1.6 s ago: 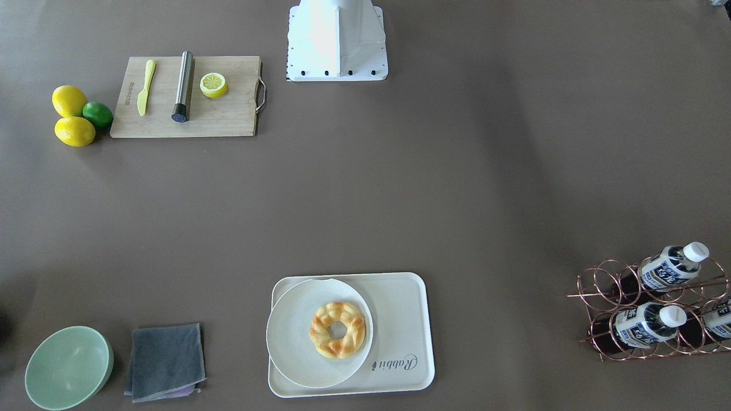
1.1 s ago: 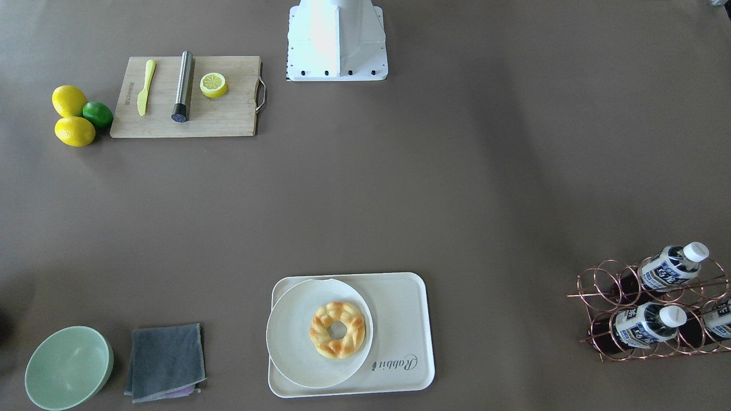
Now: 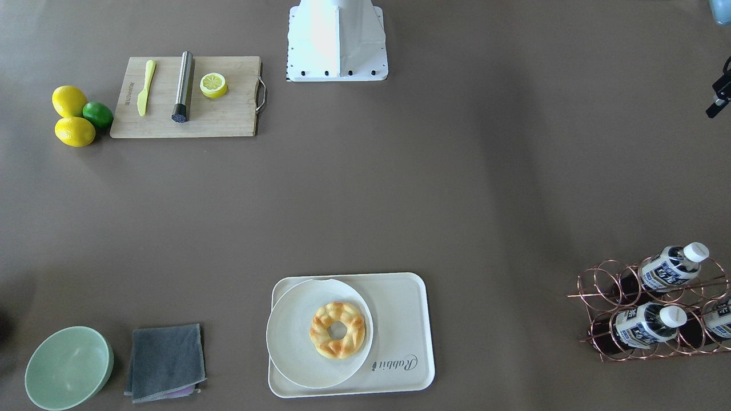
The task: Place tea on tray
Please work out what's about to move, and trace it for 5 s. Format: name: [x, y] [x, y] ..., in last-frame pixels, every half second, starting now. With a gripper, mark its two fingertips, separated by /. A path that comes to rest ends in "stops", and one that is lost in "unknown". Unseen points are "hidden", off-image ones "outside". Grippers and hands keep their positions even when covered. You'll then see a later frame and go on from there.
tea bottle with white cap: [656, 275] [656, 275] [656, 275] [656, 275] [656, 275] [656, 275] [656, 275] [656, 275] [658, 275] [671, 272] [707, 262]
tea bottle with white cap: [635, 328] [635, 328] [635, 328] [635, 328] [635, 328] [635, 328] [635, 328] [635, 328] [635, 328] [637, 333] [642, 350]
tea bottle with white cap: [715, 322] [715, 322] [715, 322] [715, 322] [715, 322] [715, 322] [715, 322] [715, 322] [715, 322] [712, 317] [704, 302]
robot's left gripper: outside/[711, 115] outside/[694, 156] [713, 187]/[666, 180] [721, 226]/[671, 219] [710, 240]/[662, 235] [704, 249]/[660, 244] [704, 251]/[663, 246] [710, 253]/[670, 248] [700, 254]/[681, 252] [717, 256]/[698, 253] outside

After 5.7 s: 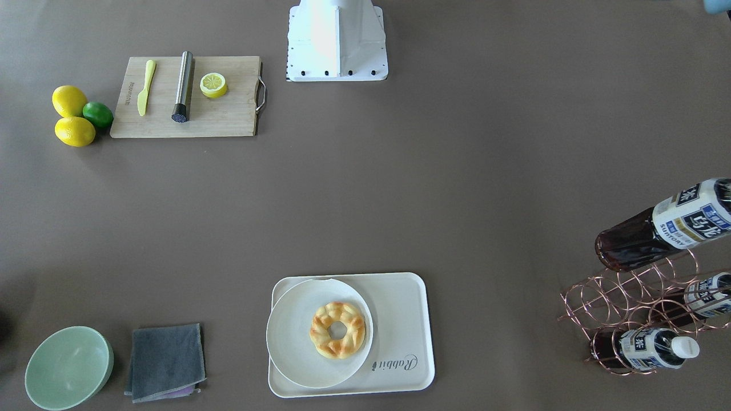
tea bottle with white cap: [669, 225] [560, 213] [457, 185] [390, 152] [378, 151] [365, 149] [358, 148] stops
robot's left gripper: outside [636, 196]/[614, 196] [483, 154]/[464, 155] [401, 121]/[385, 123] [376, 120]/[361, 121] [376, 121]/[359, 123] [389, 108]/[345, 112] [426, 111]/[377, 111] [545, 150]/[491, 144] [629, 175]/[578, 162] [684, 167]/[633, 151]
robot's right gripper: outside outside outside outside outside outside outside [17, 139]/outside [233, 123]/[185, 136] [346, 80]/[299, 88] [383, 86]/[338, 91]

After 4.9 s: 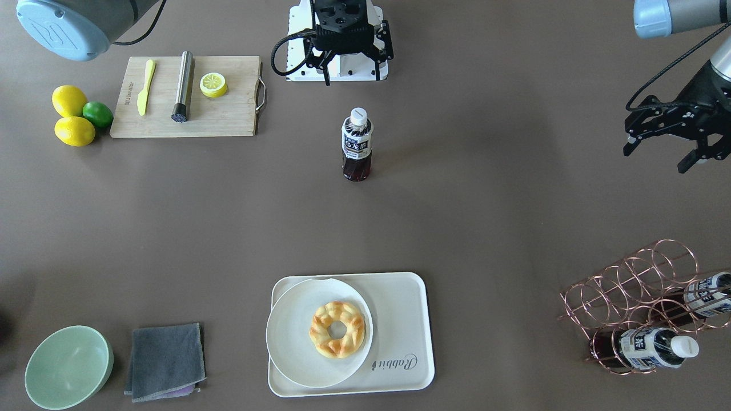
tea bottle with white cap: [358, 148] [358, 148] [358, 149] [359, 149] [370, 187] [388, 254] [402, 310] [400, 324] stops
robot's left gripper: [679, 169]/[628, 153] [688, 164]/[637, 148] [688, 163]/[637, 147] [688, 163]/[636, 147] [687, 163]/[636, 147] [688, 164]/[637, 148] [690, 165]/[639, 151] [689, 167]/[638, 153] [688, 166]/[637, 152] [685, 164]/[636, 153] [711, 157]/[663, 147]
robot's right gripper: [379, 81]/[333, 86] [383, 110]/[339, 113] [380, 120]/[344, 123] [370, 123]/[354, 125] [378, 134]/[360, 135] [419, 219]/[399, 220] [426, 294]/[406, 295] [422, 312]/[401, 314] [439, 308]/[395, 311] [445, 280]/[385, 289] [321, 249]/[259, 267]

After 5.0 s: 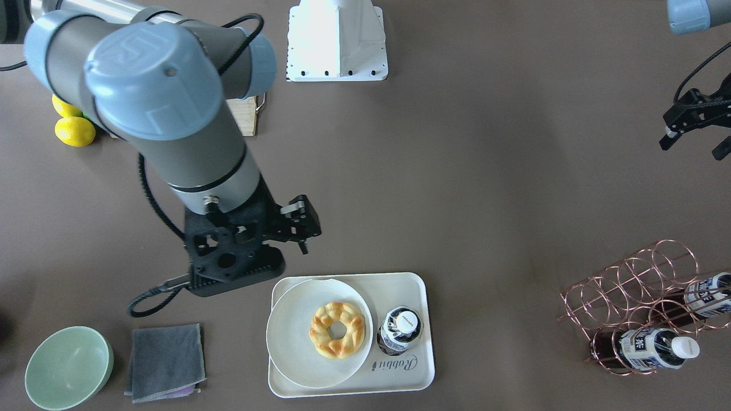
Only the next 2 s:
robot's left gripper: [713, 156]/[664, 147] outside outside outside outside
robot's right gripper: [315, 249]/[254, 267] [77, 252]/[8, 280] outside outside outside

